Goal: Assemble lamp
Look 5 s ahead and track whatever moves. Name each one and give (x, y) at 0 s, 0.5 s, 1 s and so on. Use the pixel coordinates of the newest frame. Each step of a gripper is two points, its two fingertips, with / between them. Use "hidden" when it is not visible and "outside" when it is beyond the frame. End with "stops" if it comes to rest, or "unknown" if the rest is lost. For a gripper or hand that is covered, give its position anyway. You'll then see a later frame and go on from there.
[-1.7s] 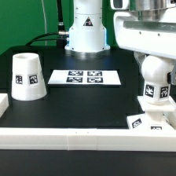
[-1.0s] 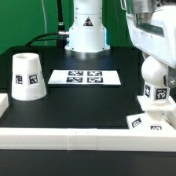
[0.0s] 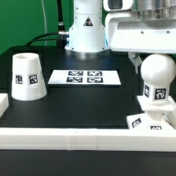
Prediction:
gripper: (144, 74)/outside (140, 74)/outside (141, 77)/(174, 70) (153, 80)/(171, 70) (162, 81)/(160, 70) (166, 81)/(151, 70) (163, 80)/(152, 71) (155, 79)/(161, 71) (148, 78)/(166, 72) (141, 75)/(170, 73) (138, 74)/(172, 74)

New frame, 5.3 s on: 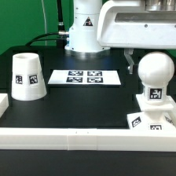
white lamp bulb: (156, 77) (153, 76) (150, 76) (149, 76) stops
white lamp base: (153, 117) (148, 117) (143, 117) stops
gripper: (138, 73)/(173, 75) (137, 71)/(169, 76) (140, 69)/(166, 77) (139, 56)/(174, 62) (132, 42)/(168, 43) (120, 41)/(157, 41) (79, 39)/(111, 39) (57, 41)/(88, 39) (37, 47)/(66, 43) (27, 52)/(55, 48) (26, 62)/(55, 58)

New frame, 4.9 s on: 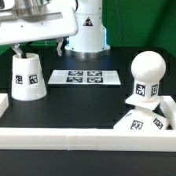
white lamp bulb: (148, 76) (148, 76) (148, 76) (148, 76) (148, 76) (148, 76) (148, 76) (148, 76) (146, 76) (143, 77) hidden
white lampshade: (28, 78) (29, 78) (36, 74) (57, 63) (72, 56) (90, 46) (115, 30) (141, 14) (144, 32) (148, 51) (146, 62)
gripper: (26, 60)/(54, 57) (32, 61)/(50, 59) (43, 57)/(45, 57) (71, 43)/(72, 42) (79, 38)/(81, 38) (127, 11)/(130, 10) (133, 6)/(135, 6) outside outside (166, 18)/(169, 18) (161, 35)/(164, 34)

